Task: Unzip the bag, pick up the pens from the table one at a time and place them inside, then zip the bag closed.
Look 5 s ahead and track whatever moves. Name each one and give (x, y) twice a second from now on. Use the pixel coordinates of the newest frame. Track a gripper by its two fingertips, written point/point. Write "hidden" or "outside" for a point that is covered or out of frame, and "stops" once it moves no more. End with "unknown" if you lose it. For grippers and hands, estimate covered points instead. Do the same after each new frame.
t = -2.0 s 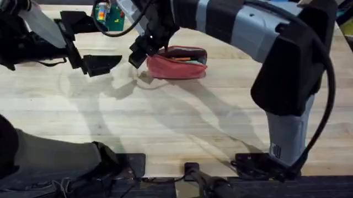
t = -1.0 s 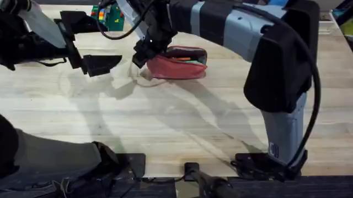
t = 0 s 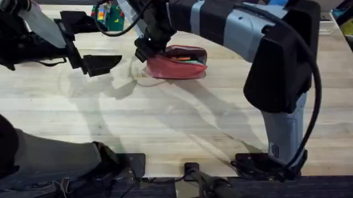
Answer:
robot's left gripper: (107, 30)/(120, 54) (107, 30)/(120, 54) (107, 30)/(120, 54) (107, 30)/(120, 54) (107, 29)/(120, 54) (108, 29)/(120, 54) (116, 35)/(126, 57) (136, 42)/(142, 62) (149, 46)/(153, 63) (153, 49)/(156, 59) (155, 54)/(155, 54)
robot's right gripper: (146, 56)/(149, 53) (146, 51)/(146, 51) (146, 51)/(146, 51) (149, 44)/(149, 44) (151, 43)/(151, 43) stops

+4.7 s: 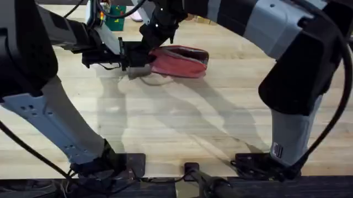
robot's right gripper: (152, 44)/(152, 44) (153, 45)/(153, 45) (159, 44)/(159, 44) (167, 42)/(167, 42) (188, 29)/(188, 29) (190, 27)/(190, 27) (191, 14)/(203, 8) (182, 27)/(215, 27) (172, 28)/(204, 37) (170, 27)/(202, 40) (170, 25)/(201, 39)

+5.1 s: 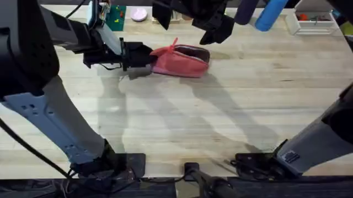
robot's right gripper: (169, 25)/(201, 39) (164, 35)/(193, 46) (157, 39)/(184, 49) (156, 41)/(181, 50) (158, 42)/(179, 50) (161, 44)/(177, 50) (165, 45)/(173, 48) (169, 47)/(171, 48) (171, 47)/(171, 47) stops

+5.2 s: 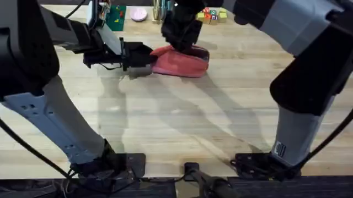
robot's right gripper: (179, 47)/(179, 47) (197, 38)/(197, 38) (202, 28)/(202, 28) (178, 31)/(206, 38) (170, 37)/(199, 39) (171, 33)/(198, 38) (185, 31)/(211, 40) (198, 16)/(223, 29) (170, 26)/(196, 35) (167, 42)/(189, 52) (159, 38)/(181, 49)

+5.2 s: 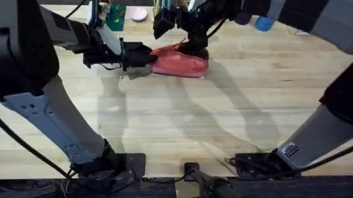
robot's right gripper: (158, 36)/(180, 47) (155, 32)/(177, 44) (151, 21)/(173, 36) (158, 21)/(184, 31) (195, 21)/(229, 25) (218, 34)/(247, 40) (173, 39)/(200, 48) (162, 45)/(189, 54) (158, 41)/(185, 54) (153, 46)/(178, 59) (154, 43)/(177, 56)

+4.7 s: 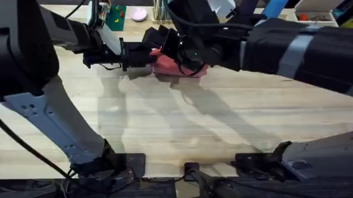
robot's right gripper: (152, 46)/(176, 59) (154, 43)/(177, 56) (157, 45)/(175, 55) (162, 47)/(172, 53) (165, 48)/(169, 51) (168, 51)/(168, 51) (172, 48)/(172, 48) (185, 44)/(185, 44) (202, 43)/(202, 43) (209, 40)/(209, 40) (199, 27)/(217, 36)

